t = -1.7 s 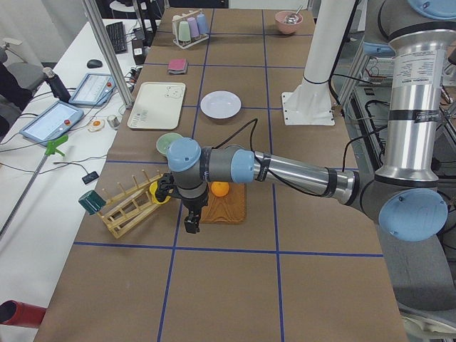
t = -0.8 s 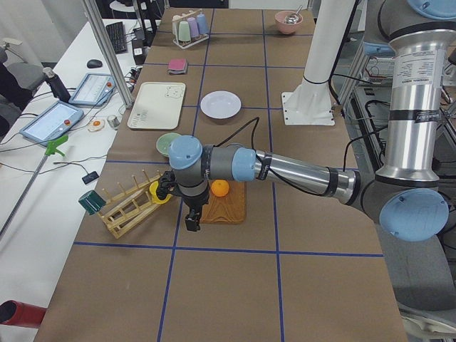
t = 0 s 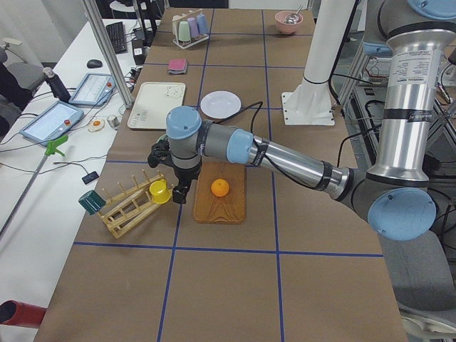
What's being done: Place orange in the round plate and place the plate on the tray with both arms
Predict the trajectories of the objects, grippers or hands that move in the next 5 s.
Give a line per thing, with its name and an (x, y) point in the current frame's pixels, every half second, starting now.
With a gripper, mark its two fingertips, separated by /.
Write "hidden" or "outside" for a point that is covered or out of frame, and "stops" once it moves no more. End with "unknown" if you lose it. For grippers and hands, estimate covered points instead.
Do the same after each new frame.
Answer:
orange: (220, 188) (220, 188) (220, 188) (221, 188) (221, 189) (222, 189) (223, 187) (224, 185) (223, 168) (222, 135) (220, 103)
robot's left gripper: (183, 203)/(195, 181) (187, 187)/(197, 167) (202, 187)/(207, 169) (212, 188)/(216, 171) (212, 195)/(217, 179) (213, 196)/(219, 179) (216, 197)/(221, 181) (218, 197)/(223, 182) (218, 180)/(222, 166) (215, 133)/(217, 122) (218, 111)/(218, 101)

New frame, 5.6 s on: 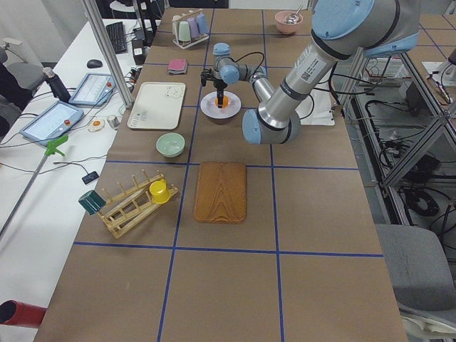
robot's left gripper: (220, 109)/(220, 100) (221, 111)/(222, 102) (216, 107)/(218, 96) (206, 127)/(213, 115) (187, 176)/(200, 161) (185, 215)/(200, 196) (196, 242)/(208, 220) (198, 246)/(210, 224) stops
robot's right gripper: (216, 5)/outside (216, 5)/outside (216, 7)/(214, 2) (217, 16)/(216, 11) (220, 34)/(221, 29) (227, 53)/(231, 51) (231, 70)/(236, 71) (235, 85)/(240, 86) (234, 94)/(237, 94) (232, 94)/(235, 94) (229, 95)/(231, 96)

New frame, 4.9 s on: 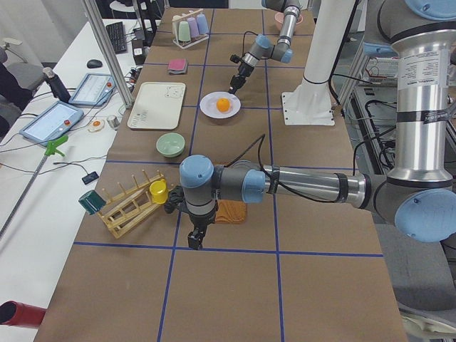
orange: (223, 105) (223, 105) (223, 106) (223, 106) (221, 106) (220, 106) (218, 106) (212, 107) (207, 107) (204, 103) (200, 98)
white round plate: (220, 105) (220, 106) (220, 106) (220, 107) (219, 107) (218, 107) (216, 107) (214, 105) (212, 103) (208, 99) (205, 95)
robot's right gripper: (229, 95)/(232, 95) (227, 96)/(230, 97) (226, 94)/(229, 95) (226, 96)/(229, 96) (226, 99)/(229, 99) (225, 97)/(226, 98) (223, 93)/(224, 93) (222, 91)/(222, 91) (220, 92)/(220, 92) (218, 90)/(218, 90) (214, 83)/(215, 83)

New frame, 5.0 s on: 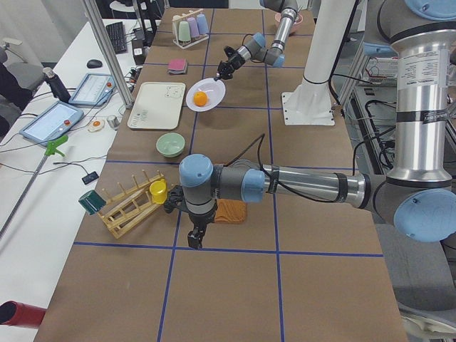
orange: (200, 98) (181, 99) (162, 100) (155, 101) stops
white round plate: (205, 95) (186, 96) (167, 97) (160, 98) stops
robot's left gripper: (199, 246)/(211, 224) (199, 246)/(211, 223) (199, 246)/(210, 223) (198, 244)/(210, 222) (198, 244)/(210, 221) (198, 243)/(209, 220) (198, 241)/(208, 218) (203, 237)/(212, 213) (203, 239)/(211, 213) (203, 239)/(209, 213) (208, 244)/(213, 218)
robot's right gripper: (214, 82)/(215, 83) (198, 77)/(198, 77) (179, 84)/(179, 84) (171, 88)/(171, 88) (174, 85)/(178, 87) (181, 75)/(190, 73) (184, 46)/(187, 39) (194, 12)/(193, 4) (213, 1)/outside (218, 1)/outside (219, 1)/outside

